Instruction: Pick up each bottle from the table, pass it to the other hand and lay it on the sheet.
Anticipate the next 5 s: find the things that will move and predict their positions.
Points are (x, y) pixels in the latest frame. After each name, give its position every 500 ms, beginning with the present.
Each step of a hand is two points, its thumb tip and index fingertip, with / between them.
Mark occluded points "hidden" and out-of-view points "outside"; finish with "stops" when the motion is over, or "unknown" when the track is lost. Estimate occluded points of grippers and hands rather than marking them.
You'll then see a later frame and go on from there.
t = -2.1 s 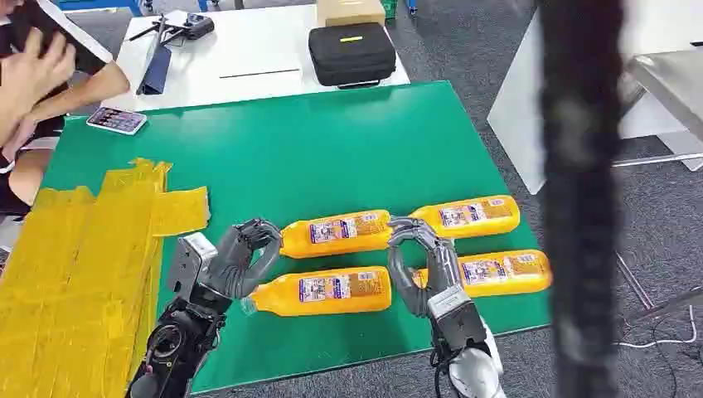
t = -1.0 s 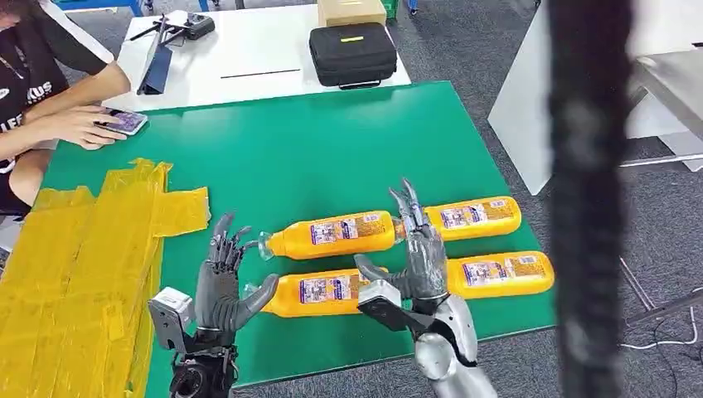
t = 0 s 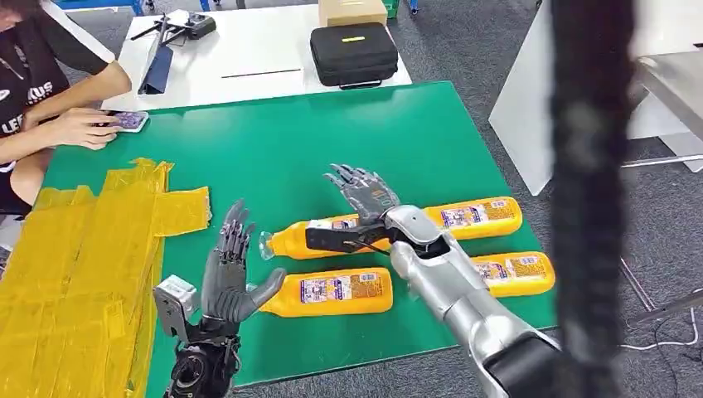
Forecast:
orange detergent bottle: (332, 234) (332, 234) (334, 232) (335, 230) (336, 232) (330, 211) (323, 184) (319, 171) (321, 178) (312, 190) (294, 204)
left robot hand: (282, 270)/(252, 225) (283, 266)/(252, 224) (281, 264)/(250, 224) (282, 265)/(250, 228) (284, 264)/(252, 228) (282, 264)/(249, 224) (278, 263)/(244, 219) (281, 261)/(247, 211) (295, 258)/(260, 199) (302, 254)/(268, 190) (305, 251)/(274, 182)
right robot hand: (343, 229)/(324, 174) (341, 237)/(317, 189) (349, 240)/(331, 192) (356, 241)/(347, 200) (359, 243)/(353, 203) (355, 232)/(354, 188) (349, 217)/(355, 169) (339, 213)/(355, 164) (320, 223)/(353, 180) (308, 237)/(342, 192) (300, 252)/(325, 200)

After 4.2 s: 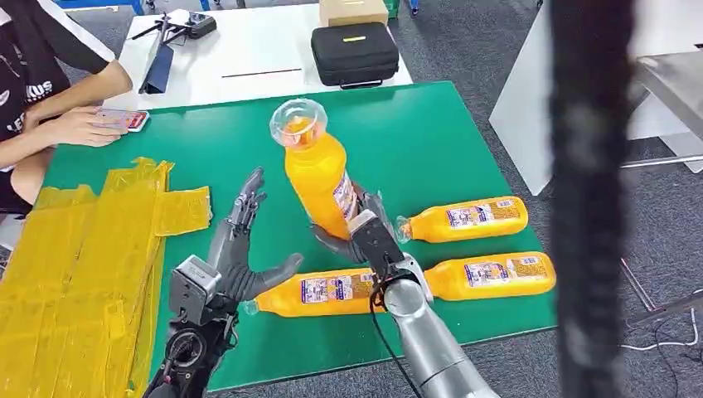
orange detergent bottle: (322, 181) (305, 195) (287, 209) (270, 223) (250, 214) (230, 204) (159, 194) (89, 184) (67, 199) (77, 231) (87, 263)
left robot hand: (300, 256)/(265, 195) (303, 253)/(270, 187) (306, 250)/(276, 179) (309, 246)/(281, 171) (288, 229)/(263, 178) (268, 212)/(244, 185) (185, 209)/(159, 173) (101, 206)/(74, 162) (76, 221)/(53, 175) (89, 250)/(76, 204) (103, 278)/(99, 234)
right robot hand: (313, 228)/(353, 187) (305, 243)/(335, 195) (296, 258)/(318, 203) (288, 273)/(301, 211) (296, 269)/(312, 198) (303, 266)/(324, 186) (320, 261)/(348, 183) (337, 257)/(373, 180) (342, 257)/(378, 181) (339, 261)/(372, 185) (336, 264)/(366, 188)

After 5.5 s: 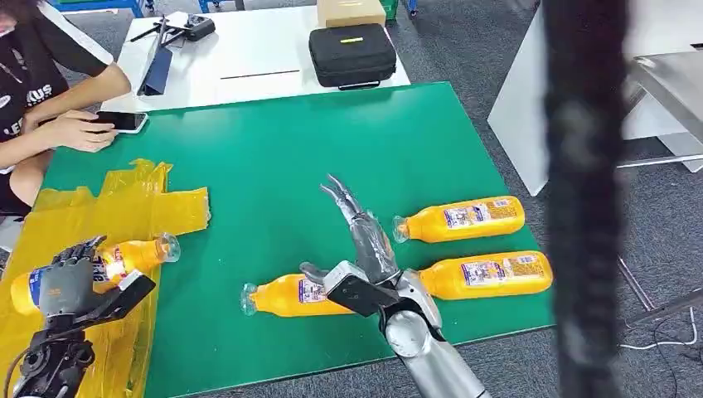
orange detergent bottle: (91, 273) (113, 259) (116, 258) (123, 203) (139, 155) (170, 117) (176, 108) stops
orange detergent bottle: (322, 292) (325, 291) (325, 291) (322, 282) (319, 274) (319, 266) (328, 244) (340, 219) (351, 194) (330, 208) (308, 222)
left robot hand: (114, 288)/(104, 236) (160, 268)/(142, 215) (199, 235)/(157, 198) (228, 233)/(188, 184) (242, 235)/(202, 175) (233, 244)/(192, 172) (262, 252)/(230, 178) (300, 260)/(279, 187) (337, 267)/(328, 196) (329, 264)/(319, 190) (322, 262)/(310, 185)
right robot hand: (301, 265)/(321, 186) (330, 277)/(344, 202) (335, 288)/(338, 222) (334, 295)/(333, 239) (335, 296)/(331, 247) (338, 287)/(335, 242) (338, 272)/(347, 229) (338, 254)/(360, 213) (338, 236)/(373, 198) (322, 256)/(354, 212) (305, 276)/(334, 225)
human hand on the right: (97, 115)/(114, 125) (103, 115)/(121, 126) (99, 117)/(114, 125) (102, 147)/(118, 173) (120, 156)/(139, 186) (159, 131)/(184, 146) (145, 123)/(168, 133) (117, 118)/(135, 126) (89, 113)/(103, 119) (89, 116)/(101, 121) (88, 118)/(100, 124)
human hand on the left: outside (32, 126)/(35, 141) (32, 125)/(34, 141) (20, 138)/(22, 153) (14, 145)/(16, 160) (15, 143)/(16, 160) (20, 138)/(21, 153) (25, 132)/(27, 146) (31, 125)/(33, 139) (28, 125)/(30, 139) (25, 125)/(27, 140)

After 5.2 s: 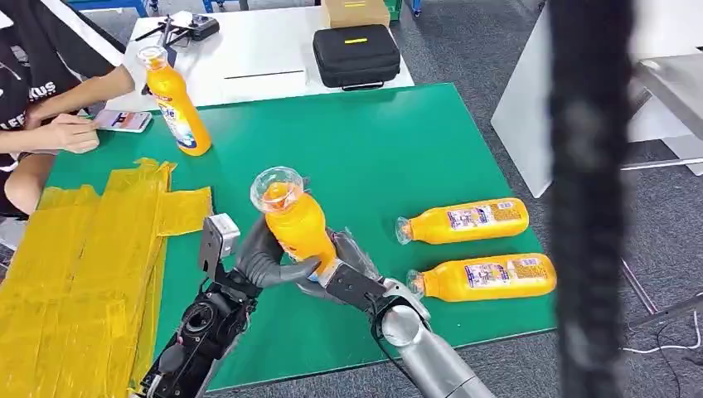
orange detergent bottle: (300, 228) (292, 224) (280, 217) (236, 206) (187, 224) (137, 241) (130, 242) (148, 234) (154, 240) (157, 235) (157, 232)
left robot hand: (319, 261)/(306, 183) (316, 254)/(313, 197) (305, 246)/(291, 195) (260, 225)/(230, 183) (216, 240)/(195, 200) (172, 256)/(159, 216) (161, 259)/(154, 215) (176, 252)/(169, 199) (198, 238)/(177, 176) (214, 251)/(192, 173) (222, 273)/(210, 184)
right robot hand: (299, 284)/(326, 231) (294, 279)/(320, 228) (292, 283)/(312, 225) (291, 296)/(297, 213) (304, 287)/(313, 203) (316, 277)/(329, 192) (320, 272)/(334, 187) (320, 269)/(333, 185) (322, 266)/(337, 184) (380, 239)/(375, 174) (436, 230)/(426, 170)
human hand on the left: (24, 125)/(26, 141) (9, 141)/(12, 158) (7, 143)/(11, 158) (9, 143)/(13, 158) (11, 139)/(14, 154) (12, 136)/(15, 151) stops

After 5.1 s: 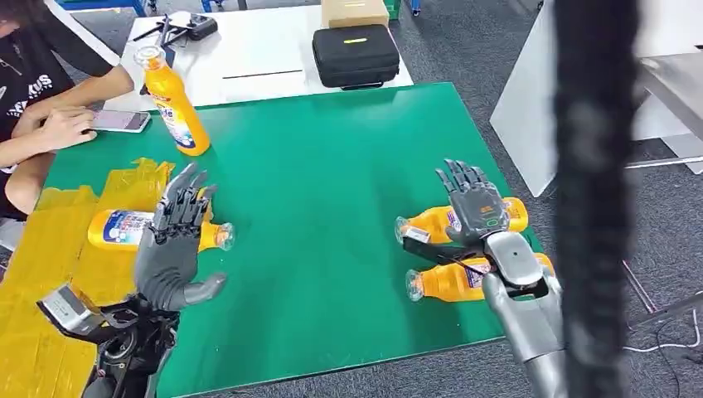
orange detergent bottle: (467, 221) (467, 221) (467, 221) (467, 219) (467, 218) (466, 218) (455, 197) (442, 170) (418, 162) (395, 154) (346, 166)
left robot hand: (223, 277)/(213, 187) (224, 280)/(216, 189) (226, 281)/(220, 190) (231, 276)/(225, 192) (234, 273)/(229, 192) (234, 272)/(231, 191) (241, 270)/(234, 194) (249, 268)/(236, 197) (271, 265)/(261, 199) (293, 262)/(286, 201) (300, 250)/(287, 191)
right robot hand: (447, 229)/(436, 169) (458, 232)/(448, 176) (469, 235)/(459, 182) (478, 232)/(472, 184) (485, 231)/(481, 188) (488, 233)/(485, 195) (476, 220)/(477, 182) (459, 203)/(467, 163) (418, 202)/(438, 165) (377, 201)/(409, 166) (332, 221)/(361, 179)
human hand on the right: (85, 109)/(96, 114) (50, 139)/(47, 149) (22, 163)/(9, 176) stops

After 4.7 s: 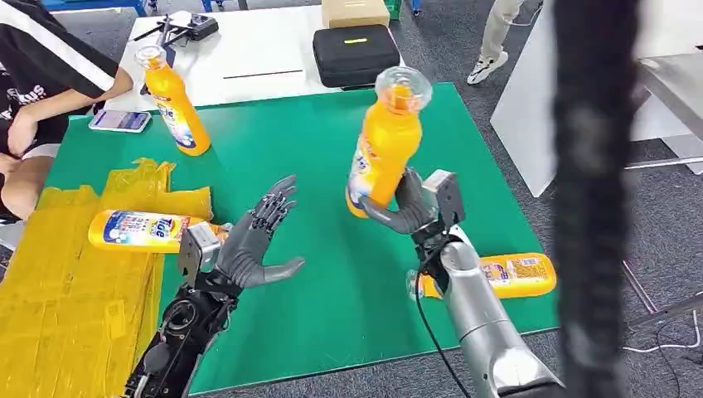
orange detergent bottle: (157, 232) (157, 232) (157, 232) (157, 232) (157, 232) (157, 232) (157, 232) (156, 222) (137, 165) (116, 115) (117, 114)
orange detergent bottle: (386, 151) (319, 177) (280, 192) (266, 199) (262, 201) (257, 201) (250, 199) (224, 184) (169, 189) (121, 208) (129, 218)
left robot hand: (302, 261)/(295, 202) (299, 243)/(282, 183) (296, 236)/(270, 179) (294, 237)/(264, 181) (293, 236)/(267, 176) (290, 231)/(273, 170) (283, 224)/(257, 175) (259, 204)/(215, 169) (202, 207)/(167, 166) (153, 220)/(143, 175) (173, 222)/(153, 172)
right robot hand: (360, 200)/(398, 167) (313, 235)/(336, 187) (285, 255)/(300, 197) (275, 261)/(287, 201) (273, 262)/(285, 204) (271, 259)/(283, 204) (272, 262)/(282, 203) (285, 271)/(285, 194) (319, 269)/(331, 190) (359, 267)/(380, 188) (375, 271)/(388, 194)
human hand on the right: (19, 162)/(7, 175) (18, 162)/(7, 176) outside outside outside outside outside (116, 178)/(111, 217) (130, 159)/(133, 187) (129, 139)/(143, 150) (124, 140)/(137, 150)

